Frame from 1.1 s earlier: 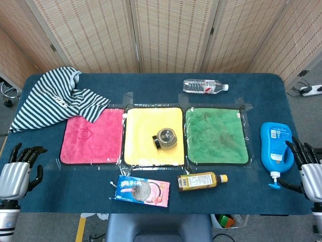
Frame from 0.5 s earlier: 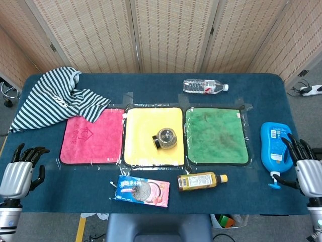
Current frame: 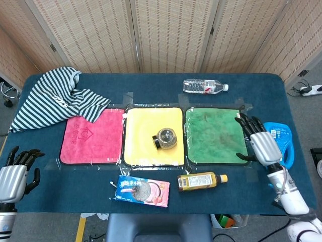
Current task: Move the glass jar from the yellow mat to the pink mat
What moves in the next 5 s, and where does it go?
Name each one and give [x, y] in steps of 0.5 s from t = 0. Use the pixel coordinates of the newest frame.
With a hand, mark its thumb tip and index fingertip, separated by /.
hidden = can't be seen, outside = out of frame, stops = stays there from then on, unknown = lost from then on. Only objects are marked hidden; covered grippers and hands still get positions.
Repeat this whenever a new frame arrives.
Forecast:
glass jar with black lid: [165, 139] [165, 139] [165, 139] [164, 140] [151, 142] [141, 143] stops
left robot hand: [37, 169]/[45, 154] [33, 170]/[41, 155] [29, 171]/[37, 156] [28, 171]/[36, 156] [24, 172]/[31, 158] [23, 172]/[30, 158] [35, 164]/[44, 149] [77, 157]/[89, 140] [117, 160]/[128, 140] [142, 160]/[148, 141] [154, 158]/[159, 141]
right robot hand: [236, 154]/[235, 118] [205, 143]/[197, 111] [185, 138]/[178, 109] [175, 139]/[164, 110] [162, 140]/[148, 112] [153, 139]/[139, 112] [169, 133]/[155, 104] [214, 137]/[203, 103] [234, 147]/[225, 111] [236, 150]/[227, 114] [237, 150]/[229, 114]

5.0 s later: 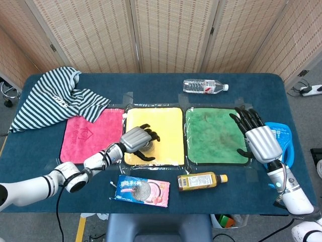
glass jar with black lid: [142, 143] [142, 143] [139, 143] [129, 142] [115, 141] [108, 142] [106, 143] [105, 144] [104, 139] [104, 133] [103, 131]
left robot hand: [154, 158]/[159, 141] [158, 159]/[161, 143] [154, 161]/[155, 147] [141, 158]/[141, 145] [128, 151]/[126, 138] [117, 145]/[114, 132] [120, 150]/[128, 126] [115, 155]/[127, 131] [107, 148]/[119, 128] [98, 142]/[108, 119] [80, 139]/[85, 110]
right robot hand: [237, 150]/[229, 114] [239, 150]/[232, 114] [240, 150]/[234, 114] [238, 150]/[233, 114] [238, 150]/[232, 114] [239, 150]/[234, 114] [239, 150]/[235, 113] [240, 150]/[235, 113] [239, 150]/[235, 113] [242, 151]/[238, 114] [250, 155]/[247, 117]

